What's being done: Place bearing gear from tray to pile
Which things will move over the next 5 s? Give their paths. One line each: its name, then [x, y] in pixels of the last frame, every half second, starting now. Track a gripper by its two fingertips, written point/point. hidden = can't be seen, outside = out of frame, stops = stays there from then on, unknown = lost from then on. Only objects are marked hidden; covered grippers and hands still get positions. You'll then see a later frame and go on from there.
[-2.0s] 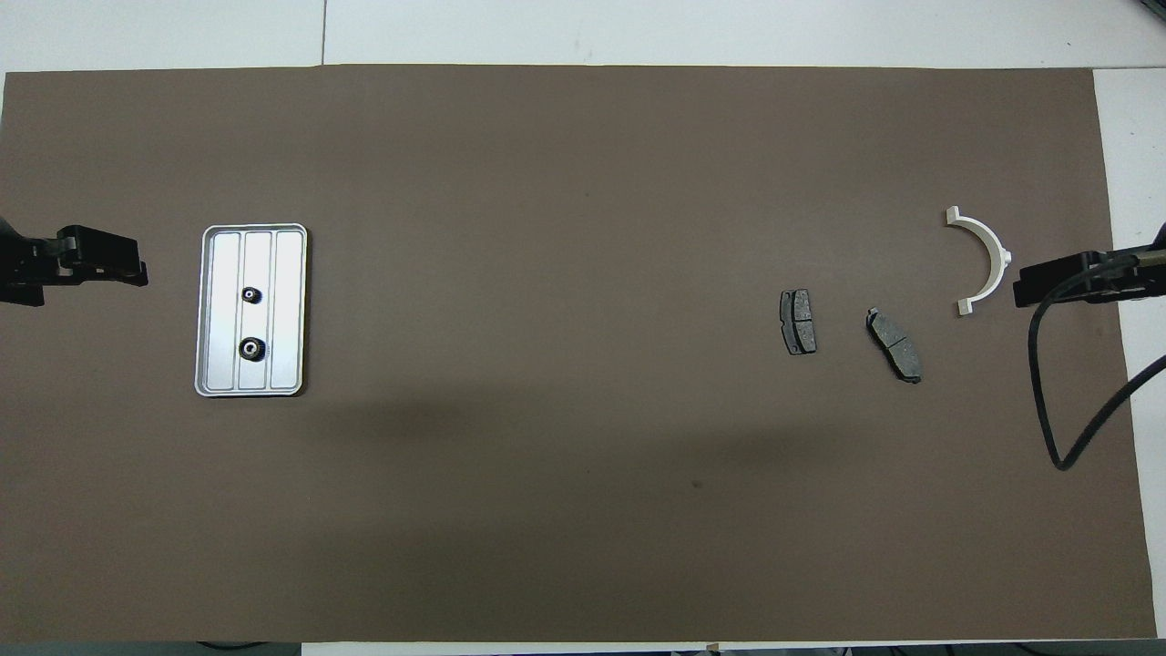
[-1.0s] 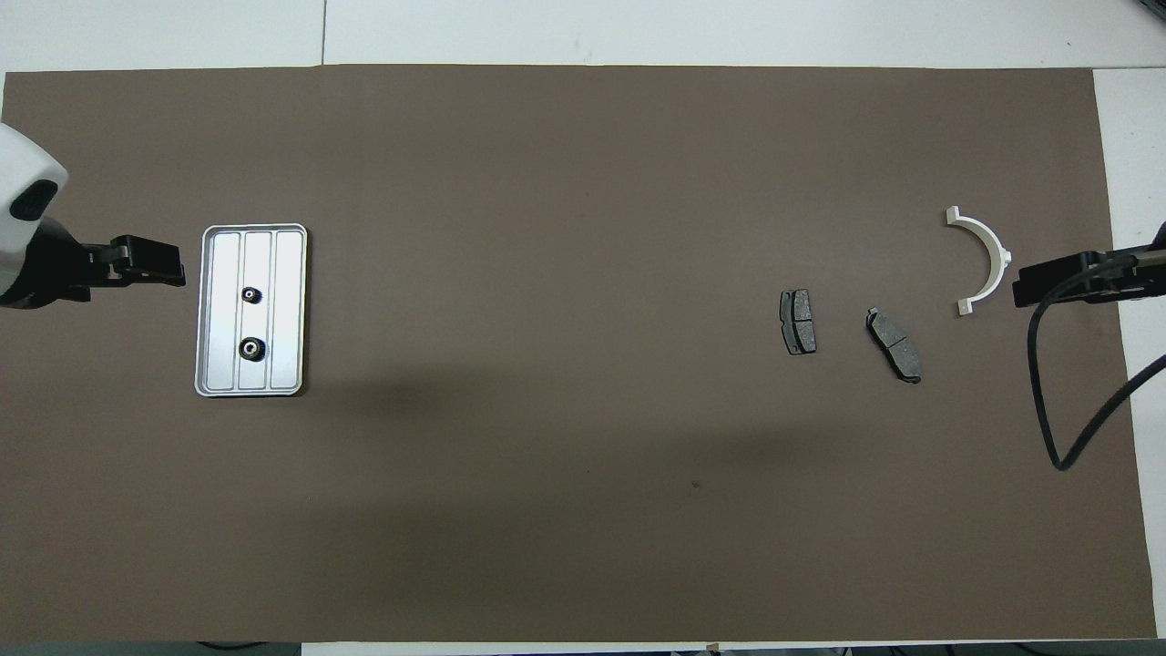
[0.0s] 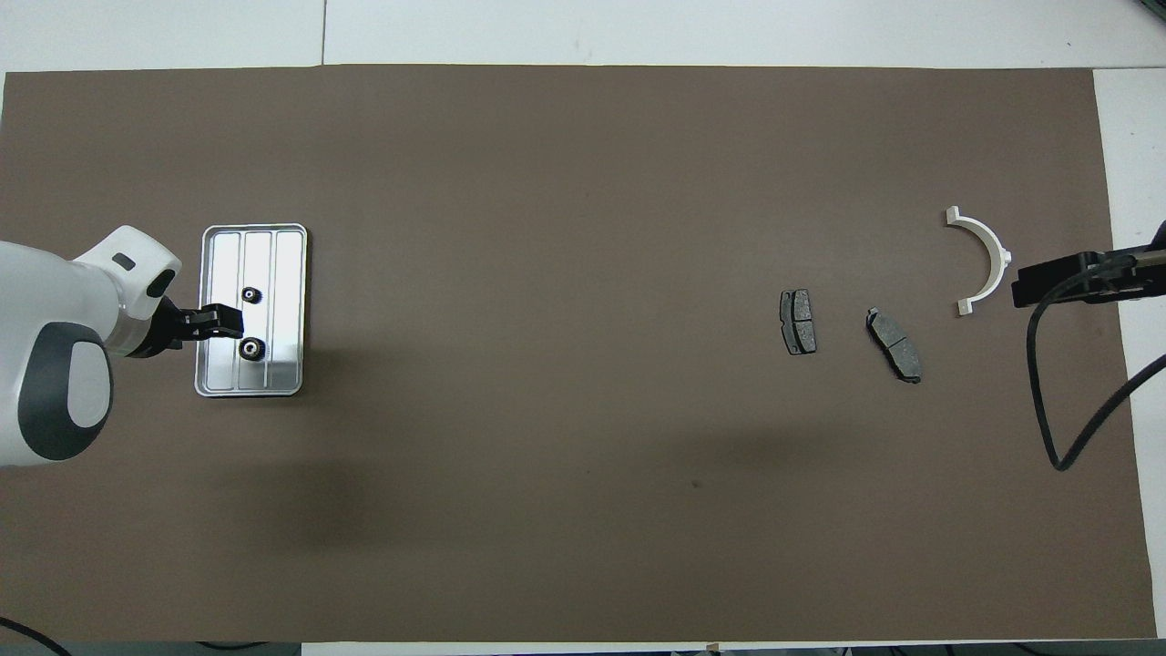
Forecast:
larger black bearing gear: [251, 348] [251, 348] [251, 348] [251, 348] [251, 348] [264, 317] [313, 286] hidden hidden hidden [521, 315]
robot's left gripper: [244, 327]/[194, 337] [264, 329]/[218, 339] [264, 331]/[219, 341] [265, 337]/[223, 347] [261, 339]/[237, 345] [270, 304]/[247, 312] [443, 272]/[421, 285] [514, 290]/[493, 300] [525, 306]/[504, 316] [527, 292]/[484, 315] [359, 261]/[293, 282]
robot's right gripper: [1132, 286]/[1024, 294] [1130, 286]/[1022, 294] [1129, 286]/[1021, 294] [1129, 286]/[1020, 294] [1128, 286]/[1020, 294] [1128, 286]/[1019, 294] [1127, 286]/[1019, 294] [1125, 286]/[1017, 294] [1114, 287]/[1008, 295] [1113, 287]/[1007, 295] [953, 313]/[851, 301]

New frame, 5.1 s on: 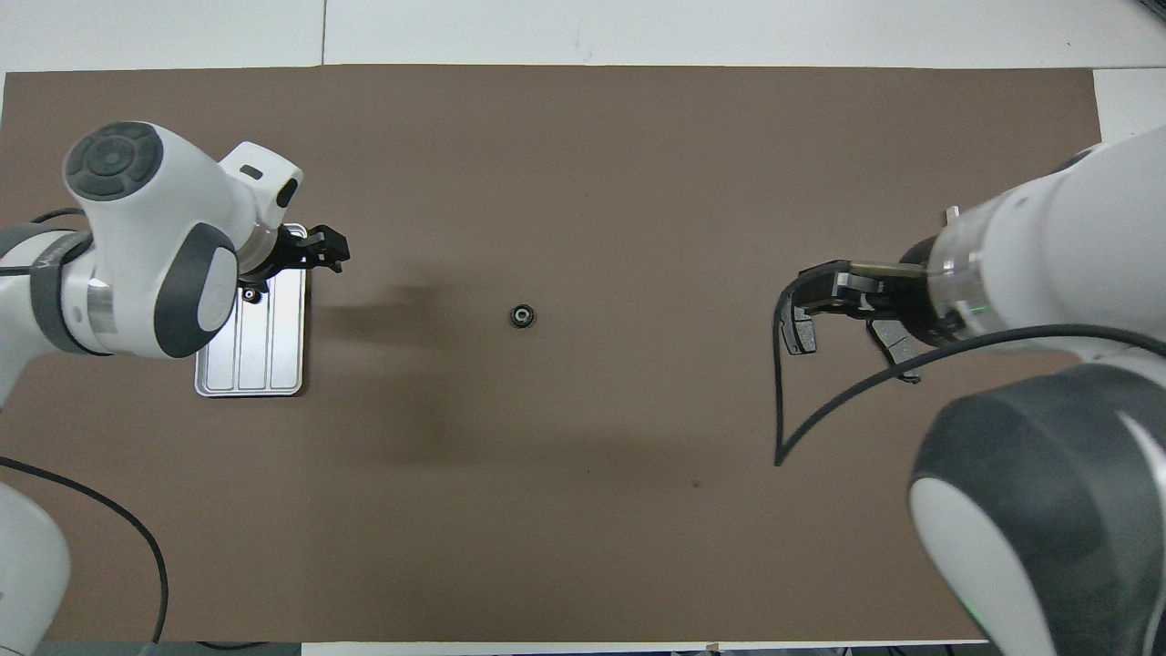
smaller black bearing gear: [251, 293] [251, 293] [251, 293] [251, 293] [251, 293] [251, 293] [251, 293] [251, 293] [254, 289] [306, 259] hidden
robot's left gripper: [330, 262]/[263, 281] [264, 266]/[208, 275] [265, 283]/[218, 291] [271, 291]/[226, 300] [266, 287]/[227, 295] [260, 286]/[232, 292] [260, 287]/[233, 292] [261, 287]/[231, 293] [256, 287]/[241, 290] [339, 249]/[324, 256] [521, 287]/[507, 295]
robot's right gripper: [907, 320]/[808, 302] [669, 338]/[600, 301] [585, 335]/[528, 300] [559, 342]/[503, 312] [554, 344]/[501, 317] [552, 337]/[508, 315] [546, 330]/[512, 313] [542, 319]/[522, 309] [628, 264]/[603, 255] [880, 186]/[847, 188] [922, 182]/[893, 186]

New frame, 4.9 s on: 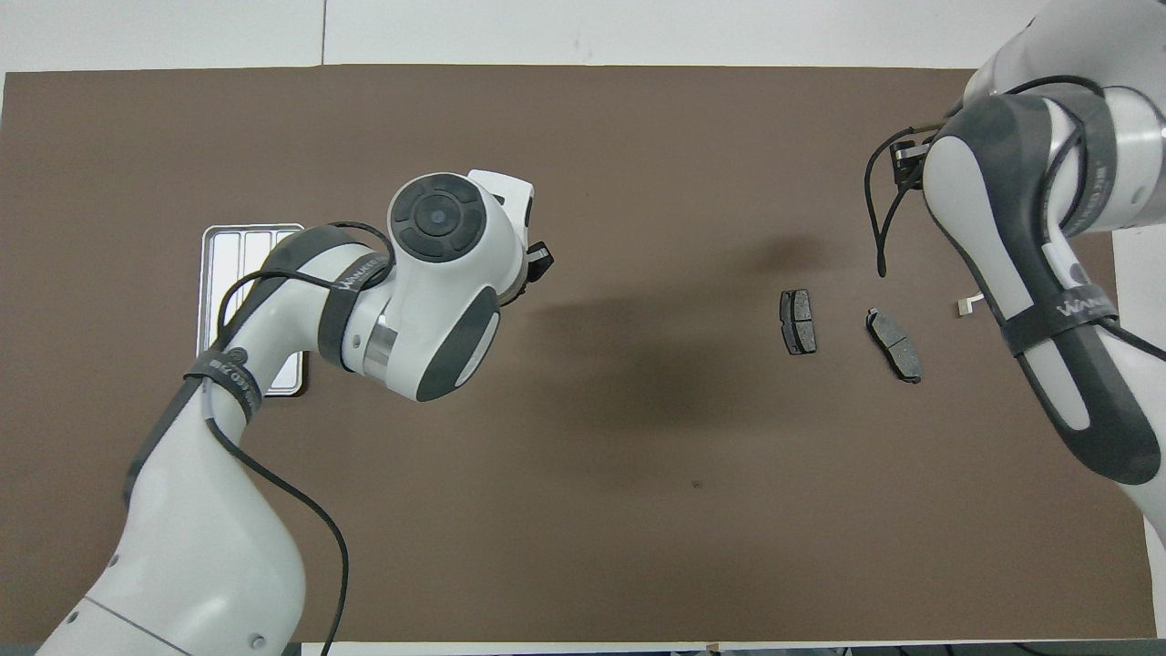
robot's left gripper: [509, 283]/[494, 292] [529, 301]/[515, 309] [535, 294]/[503, 313] [386, 216]/[322, 258] [209, 253]/[121, 291] [135, 292]/[40, 322] [133, 298]/[37, 326] [137, 298]/[42, 325] stops
robot's right gripper: [935, 177]/[906, 181] [873, 209]/[848, 213] [858, 211]/[834, 214] [857, 213]/[830, 216] [851, 222]/[785, 222] [701, 277]/[629, 253] [589, 338]/[530, 300] [557, 337]/[503, 303] [561, 330]/[509, 298] [559, 328]/[516, 302] [552, 323]/[519, 302]

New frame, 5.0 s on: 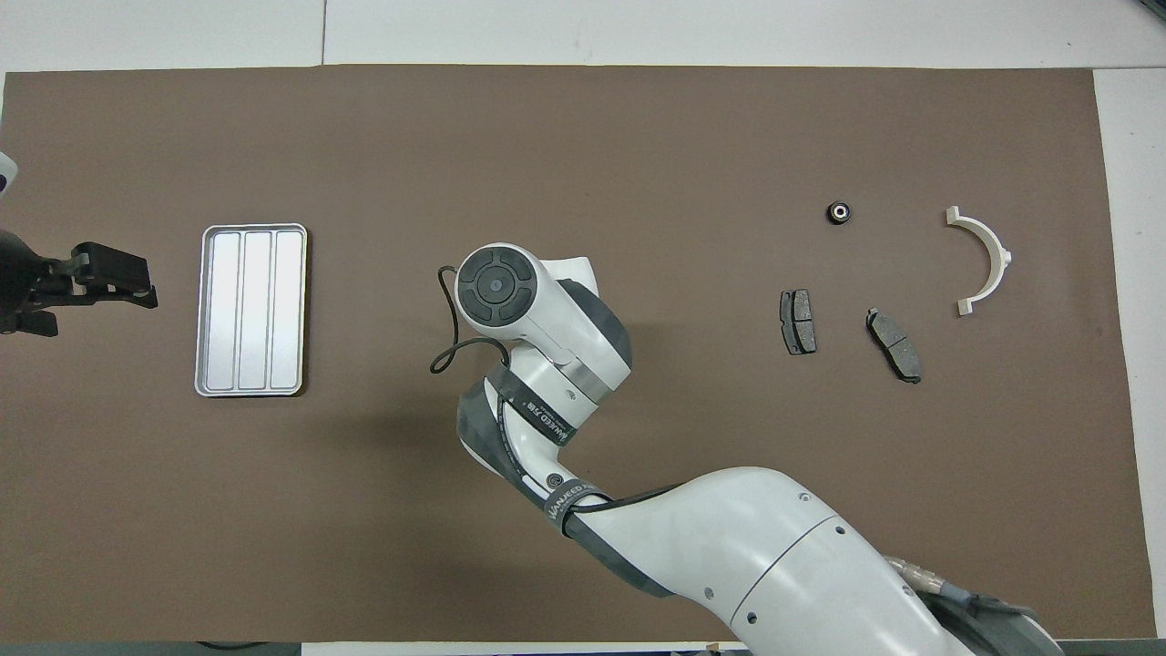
robot's right gripper: [552, 323]/[519, 302] [546, 312]/[532, 303] [689, 236]/[671, 232] [901, 179]/[881, 180] [918, 194]/[901, 196] [900, 200]/[884, 202] [907, 197]/[869, 203] [955, 183]/[878, 195] [1046, 216]/[946, 231] [1125, 270]/[1015, 278] [1118, 273]/[1014, 281]

